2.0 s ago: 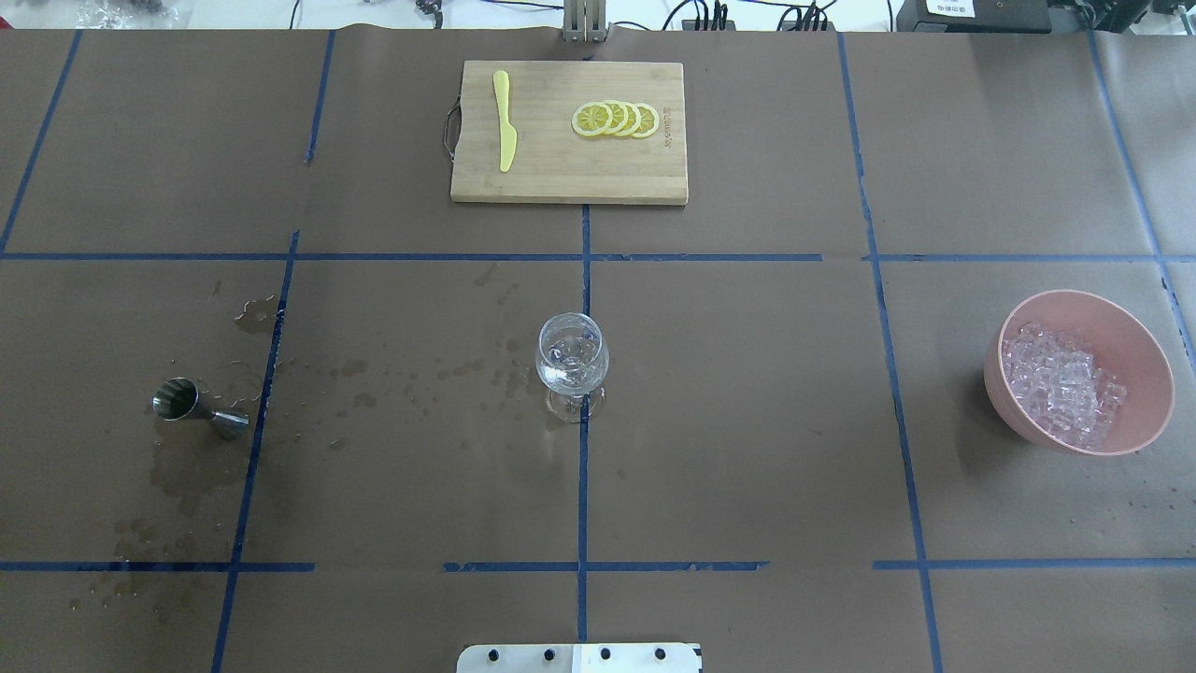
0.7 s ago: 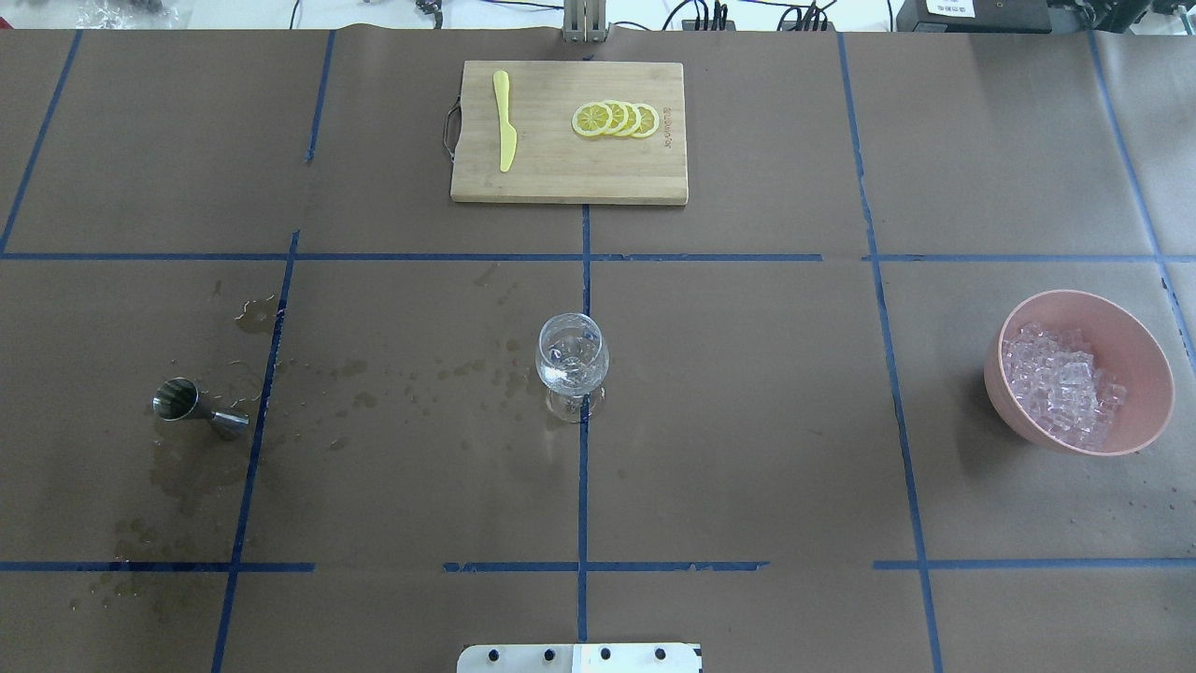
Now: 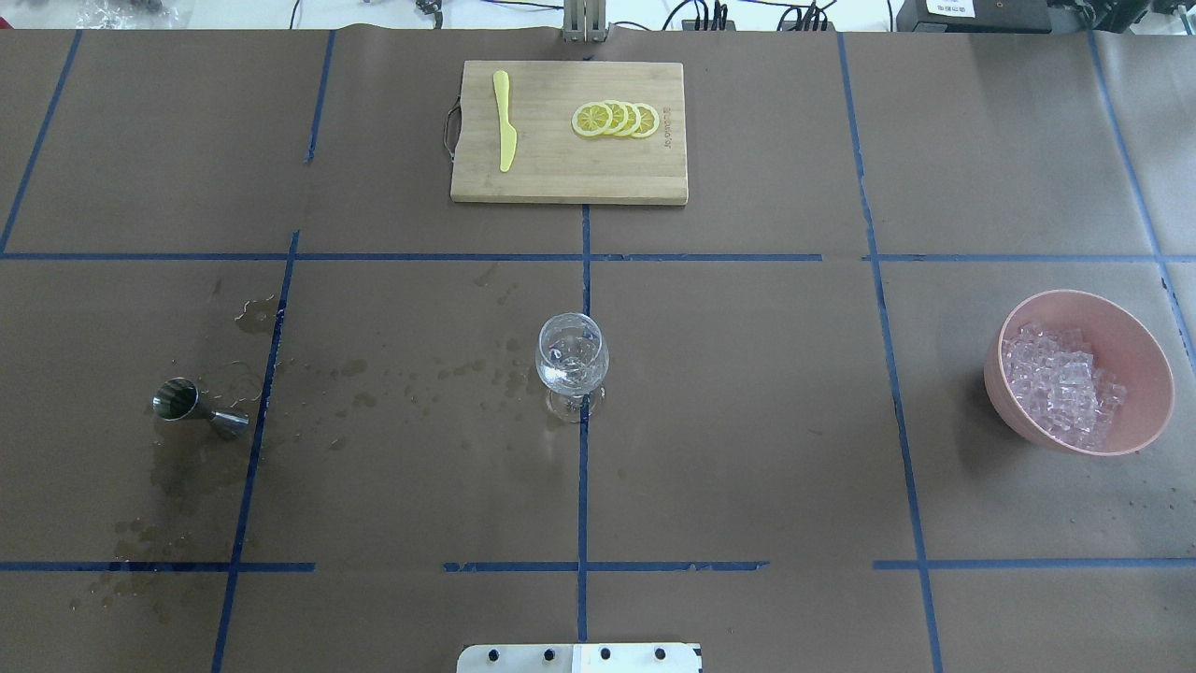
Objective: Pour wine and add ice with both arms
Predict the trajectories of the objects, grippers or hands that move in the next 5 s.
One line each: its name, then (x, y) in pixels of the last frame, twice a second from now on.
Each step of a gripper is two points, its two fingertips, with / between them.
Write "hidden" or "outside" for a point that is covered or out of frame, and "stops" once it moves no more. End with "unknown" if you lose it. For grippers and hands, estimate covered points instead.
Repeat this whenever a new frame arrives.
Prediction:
robot's left gripper: outside outside outside/(7, 168) (92, 227)/(160, 258) (122, 310)/(193, 337) (135, 362)/(206, 386) (142, 387)/(213, 409) (164, 399)/(233, 419) (169, 402)/(234, 420) (190, 402)/(225, 412) (196, 403)/(231, 414)

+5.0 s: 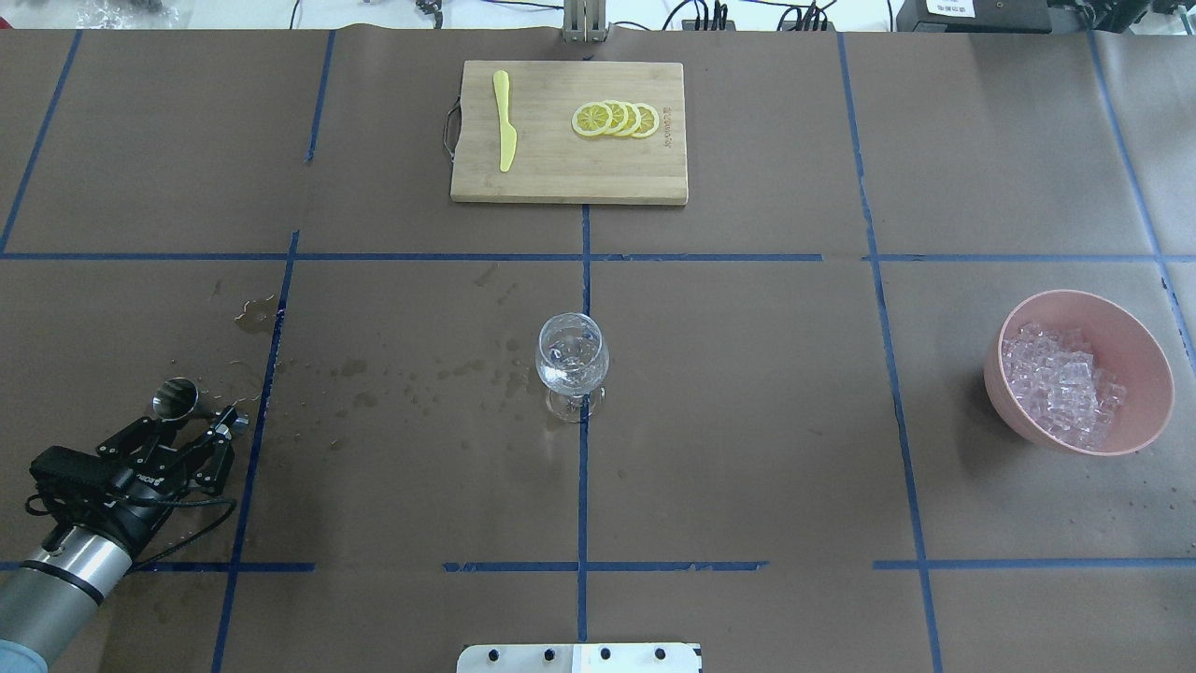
steel jigger: (200, 408) (200, 408) (200, 408) (199, 406) (198, 404) (195, 398) (228, 387) (262, 380) (299, 370) (350, 350) (363, 342)
robot's left gripper: (196, 404)/(231, 414) (195, 403)/(231, 413) (193, 403)/(229, 413) (200, 403)/(224, 410) (205, 402)/(220, 407) (206, 396)/(220, 401) (241, 383)/(256, 390) (277, 372)/(293, 381) (319, 358)/(336, 367) (360, 343)/(378, 353) (365, 338)/(383, 348)

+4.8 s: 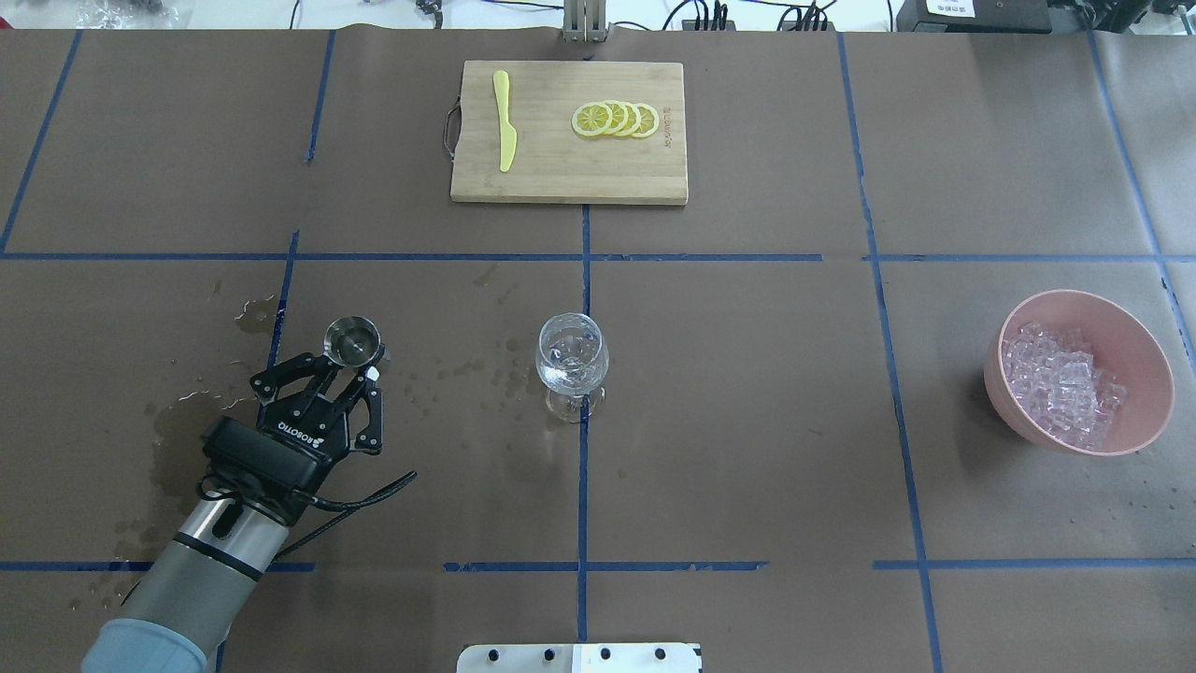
steel jigger: (355, 344) (372, 341) (418, 332) (483, 309) (516, 307) (526, 310) (516, 310) (504, 302) (493, 289) (486, 276) (492, 272)
robot's left gripper: (362, 339)/(380, 349) (381, 336)/(398, 346) (428, 322)/(444, 332) (463, 300)/(478, 313) (491, 299)/(505, 313) (501, 303)/(513, 317) (502, 300)/(511, 315) (496, 288)/(503, 303) (487, 272)/(492, 286) (479, 259)/(480, 273) (492, 255)/(491, 268)

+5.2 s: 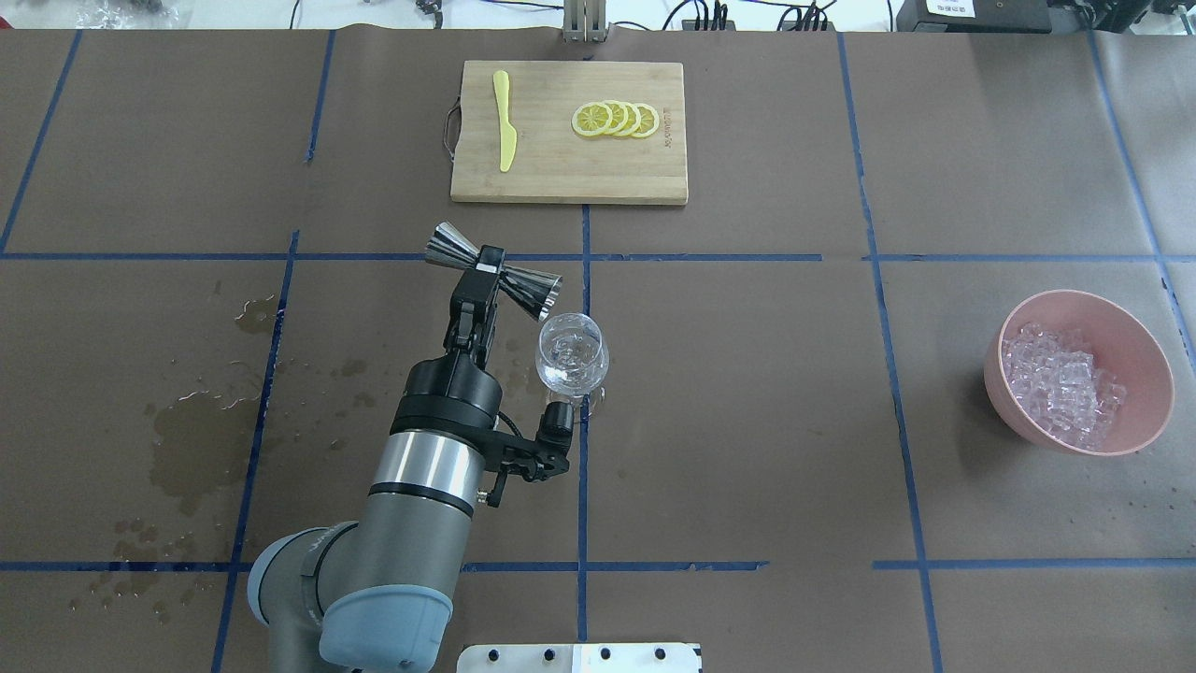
steel jigger: (495, 271) (484, 263) (447, 258) (351, 280) (235, 308) (146, 353) (140, 385) (155, 395) (174, 397) (192, 400) (197, 401)
robot's left gripper: (494, 254)/(493, 267) (486, 240)/(488, 254) (428, 241)/(436, 255) (317, 272)/(330, 285) (180, 293)/(196, 306) (137, 331)/(155, 345) (158, 373)/(173, 387) (158, 388)/(172, 400) (176, 398)/(188, 407) (207, 399)/(219, 407) (207, 399)/(220, 407)

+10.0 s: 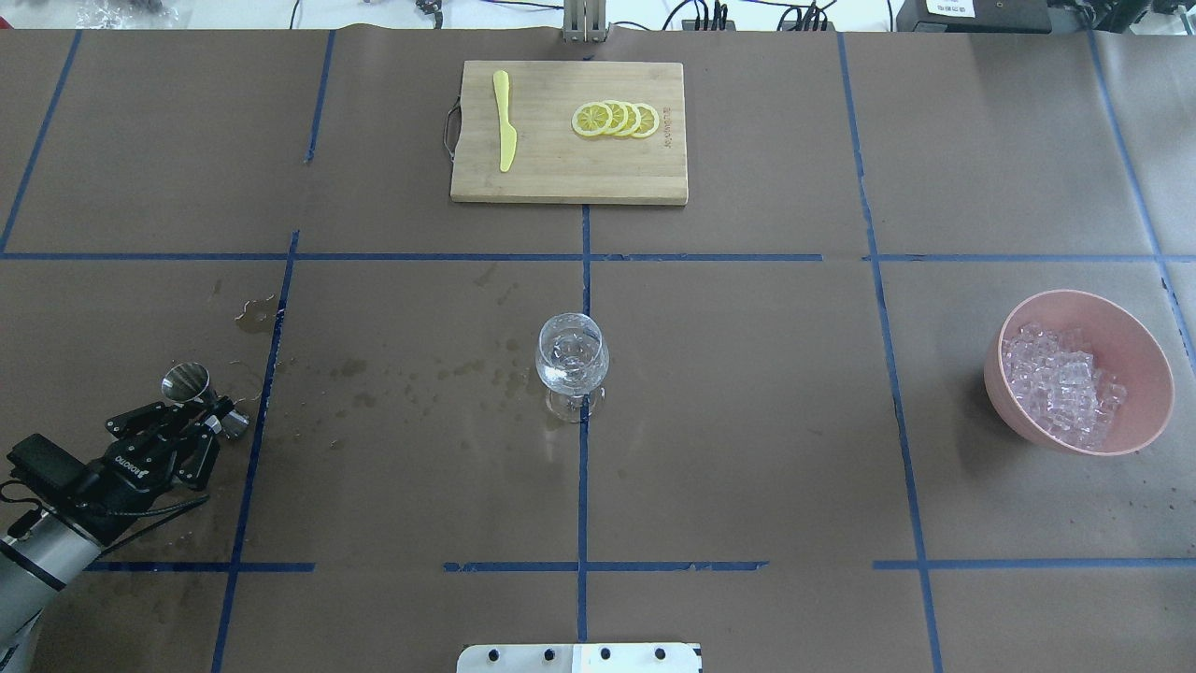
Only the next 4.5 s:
robot's left gripper: (215, 395)/(228, 404) (211, 397)/(229, 408) (195, 391)/(232, 413) (177, 384)/(234, 419) (174, 375)/(232, 411) (158, 361)/(218, 401) (131, 294)/(194, 342) (104, 166)/(169, 220) (1, 52)/(72, 112) outside

